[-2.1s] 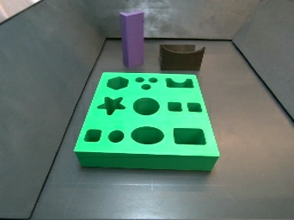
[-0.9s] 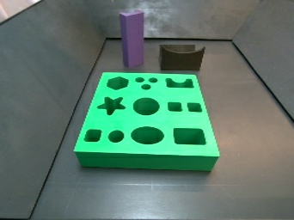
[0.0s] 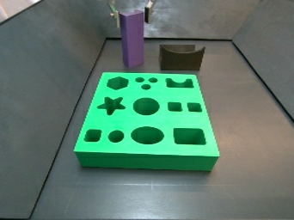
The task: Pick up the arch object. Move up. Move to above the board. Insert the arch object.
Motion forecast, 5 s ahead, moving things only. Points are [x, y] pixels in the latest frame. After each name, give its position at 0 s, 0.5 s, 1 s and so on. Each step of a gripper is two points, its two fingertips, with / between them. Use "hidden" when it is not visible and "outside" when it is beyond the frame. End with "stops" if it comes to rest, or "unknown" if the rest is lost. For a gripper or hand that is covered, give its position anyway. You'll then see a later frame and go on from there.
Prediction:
purple arch block: [132, 39] [133, 38] [130, 38] [132, 31] [137, 18] [143, 5] [144, 0] [142, 0] [142, 0] [141, 0] [139, 1]
gripper: [147, 22]/[121, 26] [140, 23]/[128, 25] [138, 21]/[126, 23] [137, 21]/[125, 23] [137, 0]/[124, 2] outside outside outside outside outside outside

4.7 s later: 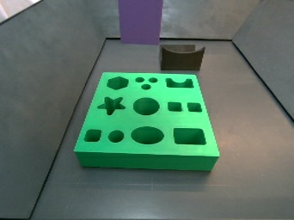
purple arch block: [141, 0] [137, 1] [136, 3] [149, 8] [161, 13] [178, 15] [191, 14] [191, 10] [187, 14] [185, 31] [185, 37]
gripper: outside outside outside outside outside outside outside outside outside [198, 10]/[176, 11] [197, 16]/[175, 17]

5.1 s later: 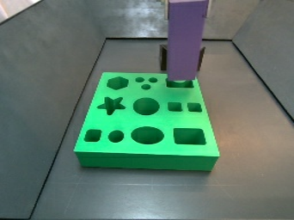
purple arch block: [186, 38] [194, 41] [191, 43] [188, 46] [185, 47] [184, 48] [185, 49] [189, 49] [190, 49] [184, 51] [182, 62]
gripper: [198, 18]/[177, 19] [207, 22]/[185, 24] [204, 24]/[183, 25] [201, 27]/[180, 27] [197, 29]/[177, 29] [196, 30]/[176, 31] [196, 32]/[176, 32] [201, 32]/[181, 33] [203, 32]/[183, 33] [196, 35]/[176, 35] [193, 48]/[174, 48]

